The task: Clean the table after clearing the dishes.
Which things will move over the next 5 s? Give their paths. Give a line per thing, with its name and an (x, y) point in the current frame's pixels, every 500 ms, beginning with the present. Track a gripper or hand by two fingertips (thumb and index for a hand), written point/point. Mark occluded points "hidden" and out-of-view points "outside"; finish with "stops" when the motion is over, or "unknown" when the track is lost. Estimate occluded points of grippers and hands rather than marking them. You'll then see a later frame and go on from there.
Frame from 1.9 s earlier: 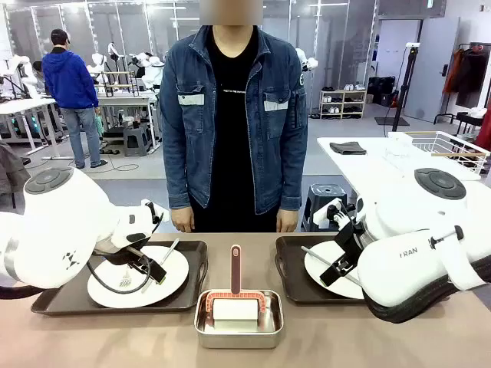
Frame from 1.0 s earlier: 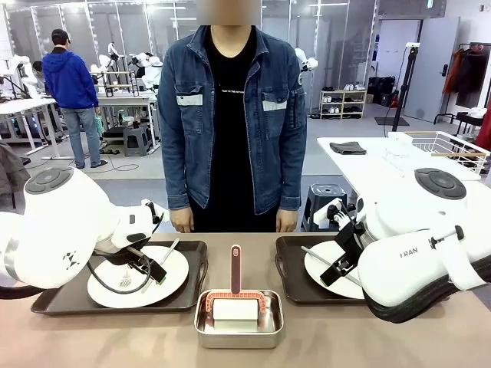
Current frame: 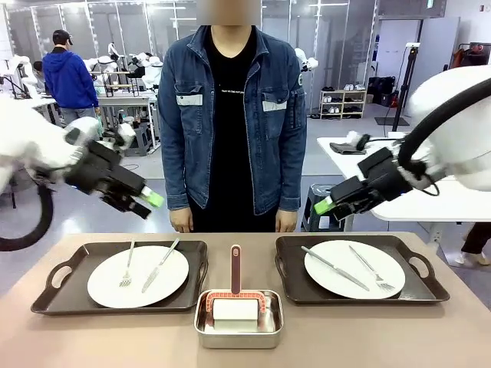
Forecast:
dark brown tray: (359, 270) (359, 270) (359, 270) (359, 270) (359, 270) (354, 246) (347, 217) (346, 190) (355, 175) (365, 171) (371, 168)
white plate: (354, 269) (354, 269) (354, 269) (354, 269) (354, 269) (351, 245) (346, 214) (346, 187) (354, 173) (363, 168) (369, 165)
silver knife: (336, 268) (336, 268) (336, 268) (336, 268) (336, 268) (336, 245) (335, 217) (340, 191) (352, 177) (362, 172) (368, 169)
silver fork: (372, 269) (372, 269) (372, 269) (372, 269) (372, 269) (366, 244) (358, 212) (353, 185) (354, 170) (361, 165) (365, 163)
hand on the left: (192, 228)/(187, 234) (191, 229)/(187, 234) (190, 230)/(186, 234) (217, 224)/(216, 230) (266, 235)/(264, 248) (279, 227)/(276, 239) (283, 214)/(278, 222) (302, 198)/(297, 205) (337, 185)/(332, 191) (357, 178)/(352, 185) (369, 174)/(364, 181)
hand on the right: (277, 229)/(282, 234) (276, 229)/(280, 234) (274, 229)/(278, 234) (320, 216)/(326, 225) (391, 232)/(399, 239) (385, 216)/(394, 220) (359, 192)/(368, 192) (336, 170)/(343, 168) (325, 160)/(330, 159) outside outside
robot's left gripper: (161, 206)/(151, 215) (70, 192)/(78, 219) outside outside stops
robot's right gripper: (334, 218)/(317, 211) (397, 218)/(396, 193) (489, 231)/outside outside outside outside outside outside outside outside (415, 217)/(408, 208)

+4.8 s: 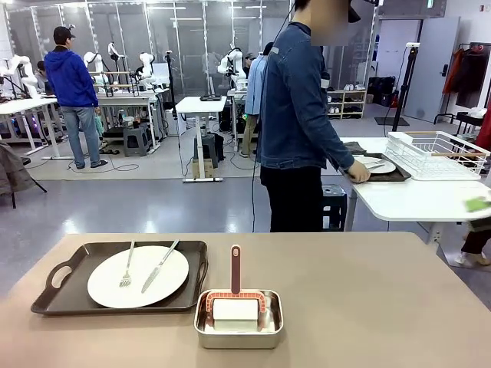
hand on the left: (369, 174)/(364, 181) outside outside outside outside outside outside outside outside outside (370, 164)/(364, 169)
robot's right gripper: (475, 229)/(472, 208) (355, 230)/(348, 238) (314, 251)/(308, 266) (316, 250)/(311, 265) (309, 251)/(305, 265) (272, 256)/(268, 268) (253, 256)/(250, 268) (243, 258)/(242, 269) (237, 263)/(236, 271) (235, 267)/(235, 273) (235, 269)/(234, 271)

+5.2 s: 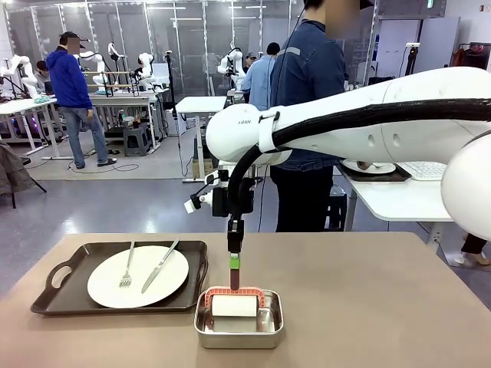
pink lint roller: (235, 290) (245, 251) (306, 233) (313, 245) (318, 254) (319, 256) (314, 265) (320, 270) (325, 276) (352, 278) (391, 278)
white plate: (369, 165) (369, 165) (369, 165) hidden hidden (369, 165) (369, 164) (369, 159) (370, 155) (374, 140) (386, 147)
silver fork: (365, 163) (378, 129) hidden hidden hidden hidden hidden hidden (400, 139) stops
dark gray cloth: hidden (374, 128) hidden hidden (354, 133) hidden hidden hidden (370, 135) (381, 136) (371, 136)
hand on the left: (370, 164)/(364, 169) (375, 125)/(373, 133) outside outside outside (399, 115)/(398, 124) (393, 128)/(390, 135) (384, 138)/(382, 145) (375, 148)/(373, 155) (375, 138)/(369, 145) (381, 146)/(376, 153)
hand on the right: outside (371, 119)/(377, 123) outside outside outside outside outside outside (361, 133)/(367, 130) (371, 136)/(381, 134) (363, 136)/(371, 134)
robot's right gripper: (234, 267)/(234, 269) (249, 227)/(246, 230) (318, 214)/(312, 214) (330, 240)/(323, 239) (333, 237)/(327, 235) (340, 242)/(335, 238) (331, 252)/(326, 247) (331, 261)/(327, 256) (342, 268)/(337, 263) (373, 270)/(368, 265) (413, 269)/(407, 264)

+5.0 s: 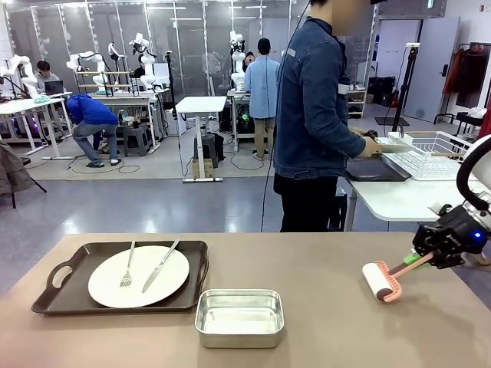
pink lint roller: (391, 278) (423, 276) (443, 269) (445, 250) (445, 246) (444, 244) (440, 240) (437, 236) (331, 202) (253, 226) (243, 252)
white plate: (386, 147) (381, 140) (378, 134) (384, 130) (430, 118) (454, 118) (455, 127) (456, 136) (456, 141) stops
dark gray cloth: (371, 136) (380, 134) (382, 129) (373, 124) (361, 124) (354, 128) (352, 133) (349, 139) (351, 148) (350, 148) hidden
hand on the left: (381, 146)/(376, 153) (377, 139)/(372, 145) (371, 137)/(366, 142) (382, 130)/(377, 136) (431, 110)/(431, 120) (453, 108)/(453, 118) (450, 118)/(449, 128) (447, 129)/(446, 137) (331, 192)/(325, 199) (334, 188)/(321, 192) outside
hand on the right: (363, 136)/(371, 134) (371, 134)/(381, 133) (375, 131)/(384, 128) outside outside outside outside outside outside outside outside
robot's right gripper: (413, 269)/(407, 264) (441, 264)/(434, 260) (462, 258)/(454, 256) (461, 231)/(453, 229) (460, 230)/(452, 228) (461, 230)/(452, 228) (461, 230)/(452, 228) (448, 216)/(440, 216) (340, 182)/(336, 186) (255, 205)/(253, 211) (237, 244)/(235, 251)

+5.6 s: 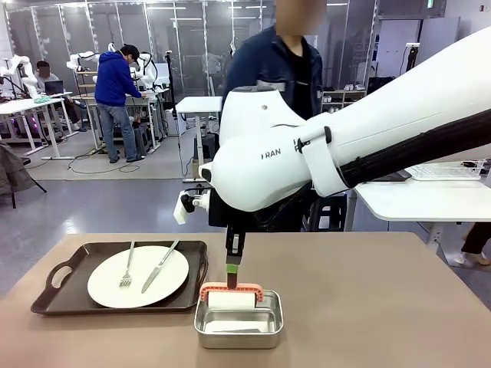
pink lint roller: (232, 283) (237, 292) stops
hand on the left: outside (200, 209)/(194, 215) (201, 213)/(196, 219) (190, 223)/(187, 229) (177, 227)/(174, 233) (173, 230)/(168, 236) (176, 230)/(171, 236) (177, 230)/(172, 236) (177, 231)/(173, 237) (169, 231)/(165, 237) (122, 241)/(114, 246)
hand on the right: outside outside outside (283, 230)/(289, 235) (268, 230)/(274, 235) (262, 230)/(267, 235) (265, 231)/(270, 236) (269, 231)/(273, 237) (270, 232)/(275, 237) (266, 231)/(271, 237) (233, 240)/(240, 246)
robot's right gripper: (231, 264)/(231, 271) (236, 273)/(236, 279) (239, 262)/(238, 281) (240, 243)/(239, 265) (241, 231)/(240, 256) (241, 232)/(240, 257) (241, 232)/(240, 257) (245, 224)/(238, 244) (328, 197)/(326, 187) (450, 229)/(462, 197) outside

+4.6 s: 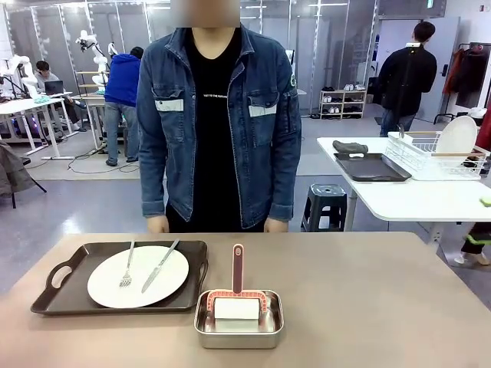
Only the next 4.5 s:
dark brown tray: (124, 278) (124, 278) (152, 263) (221, 227) (289, 191) (341, 163) (359, 162) (369, 166) (372, 166) (373, 166)
white plate: (138, 277) (138, 277) (164, 262) (229, 225) (294, 187) (341, 159) (356, 158) (365, 162) stops
silver knife: (160, 266) (160, 266) (183, 253) (241, 219) (299, 185) (342, 159) (356, 158) (365, 162) (368, 163) (369, 163)
silver fork: (128, 265) (128, 265) (154, 252) (219, 220) (283, 187) (332, 163) hidden (364, 166) stops
hand on the left: (167, 231)/(163, 237) (111, 243)/(102, 249) (107, 242)/(97, 247) (184, 219)/(175, 225) (261, 196)/(253, 203) (331, 176)/(325, 184) (365, 171)/(359, 180) (374, 172)/(368, 181) (375, 169)/(370, 177) (374, 163)/(369, 169)
hand on the right: (265, 231)/(270, 237) (225, 242)/(232, 248) (216, 237)/(225, 242) (254, 206)/(262, 208) (292, 175)/(300, 174) (317, 151)/(324, 149) outside outside outside outside
robot's left gripper: outside outside outside outside outside outside outside outside outside outside/(10, 178)
robot's right gripper: (469, 237)/(480, 203) outside outside stops

